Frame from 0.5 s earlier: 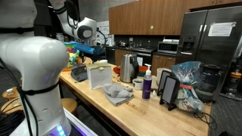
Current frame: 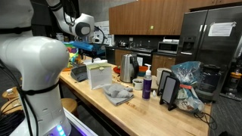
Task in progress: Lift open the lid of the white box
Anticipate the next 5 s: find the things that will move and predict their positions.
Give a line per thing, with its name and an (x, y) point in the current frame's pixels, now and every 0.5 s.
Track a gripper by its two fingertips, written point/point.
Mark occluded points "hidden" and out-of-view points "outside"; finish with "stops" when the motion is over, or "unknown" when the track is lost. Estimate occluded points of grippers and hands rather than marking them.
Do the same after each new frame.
gripper: (92, 62)/(83, 60) (93, 60)/(83, 57) (93, 57)/(84, 55) (94, 55)/(84, 53) (95, 53)/(85, 51) (97, 52)/(88, 50) (100, 52)/(91, 50) (103, 55)/(94, 52) (106, 56)/(97, 53) (105, 58)/(96, 55) (107, 58)/(98, 55)

